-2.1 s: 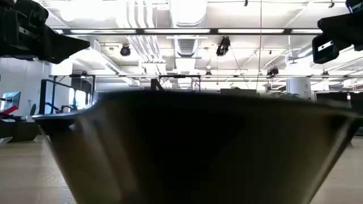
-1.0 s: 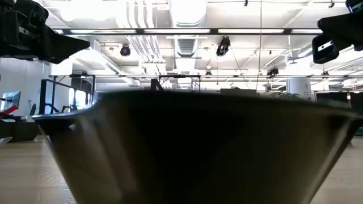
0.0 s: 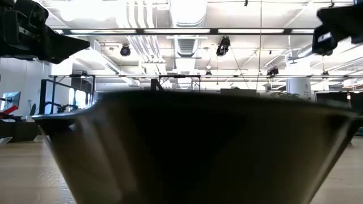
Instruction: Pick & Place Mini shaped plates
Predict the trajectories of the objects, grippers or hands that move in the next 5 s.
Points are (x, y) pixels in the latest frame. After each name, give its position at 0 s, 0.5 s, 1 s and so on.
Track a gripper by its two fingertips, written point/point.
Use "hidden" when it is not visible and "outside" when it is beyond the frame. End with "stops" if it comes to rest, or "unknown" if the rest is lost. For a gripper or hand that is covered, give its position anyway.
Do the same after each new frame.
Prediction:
robot's left gripper: (89, 49)/(89, 49) (89, 49)/(89, 49) (88, 49)/(88, 49) (89, 33)/(89, 33) (96, 39)/(96, 39) (69, 65)/(69, 65) (49, 77)/(49, 77) (38, 83)/(41, 82) (44, 99)/(49, 99) (31, 113)/(36, 114) (28, 118)/(33, 120)
robot's right gripper: (320, 10)/(320, 10) (305, 1)/(305, 1) outside outside outside outside outside outside stops

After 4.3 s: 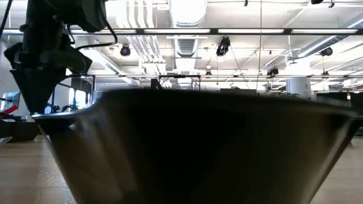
black angular mini plate: (15, 131) (15, 131) (15, 131) (15, 129) (12, 122) (55, 103) (98, 84) (143, 81) (168, 90) (160, 99) (154, 103)
robot's left gripper: (32, 110)/(37, 111) (32, 115)/(37, 117) (27, 120)/(33, 122) (30, 131)/(37, 133) (40, 120)/(40, 120) (82, 84)/(82, 84) (125, 70)/(125, 70) (170, 68)/(170, 68) (188, 77)/(188, 77) (175, 93)/(175, 93) (169, 94)/(169, 94)

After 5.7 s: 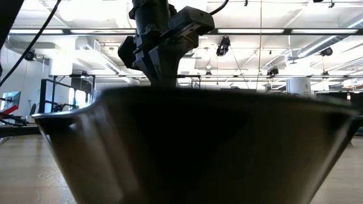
black angular mini plate: hidden hidden hidden hidden hidden hidden hidden hidden hidden (150, 101) (132, 83)
robot's left gripper: (166, 95)/(169, 94) (159, 86)/(163, 84) (141, 93)/(146, 92) (137, 117)/(142, 117) (137, 117)/(142, 117) (137, 118)/(141, 118) (141, 132)/(145, 131) (143, 131)/(143, 131) (142, 131)/(142, 131) (143, 120)/(143, 120) (116, 73)/(116, 73)

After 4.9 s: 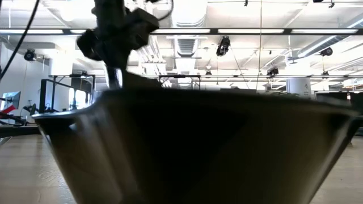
black angular mini plate: (134, 84) (123, 79) (107, 97) (104, 100) hidden hidden hidden hidden hidden hidden hidden
robot's left gripper: (120, 78)/(120, 78) (109, 76)/(109, 76) (97, 94)/(97, 94) (98, 110)/(98, 110) (94, 118)/(94, 118) stops

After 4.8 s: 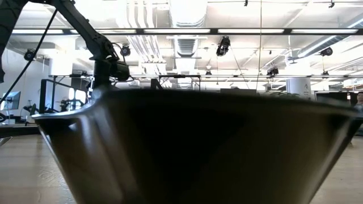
robot's left gripper: (93, 117)/(94, 117) (94, 115)/(95, 116) (107, 86)/(108, 86) (122, 37)/(123, 36) (122, 9)/(123, 6) outside outside outside (69, 6)/(66, 0) stops
robot's right gripper: outside outside outside outside outside outside (278, 42)/(278, 42) (293, 99)/(293, 99) (312, 127)/(312, 127) (289, 141)/(289, 141) (250, 140)/(250, 140)

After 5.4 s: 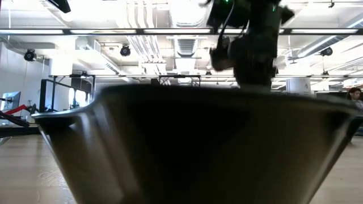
glossy black rounded mini plate: (2, 141) (2, 141) (2, 141) (2, 141) (2, 141) (2, 141) hidden hidden (140, 7) (155, 27) (167, 44)
robot's left gripper: (67, 8)/(63, 3) (50, 18)/(42, 12) (12, 72)/(2, 65) outside outside outside outside outside (120, 13)/(120, 13) (153, 40)/(153, 40) (180, 64)/(180, 64)
robot's right gripper: (243, 116)/(243, 116) (240, 55)/(240, 55) (252, 5)/(252, 6) outside outside outside outside outside outside (275, 3)/(275, 3) (281, 36)/(281, 36)

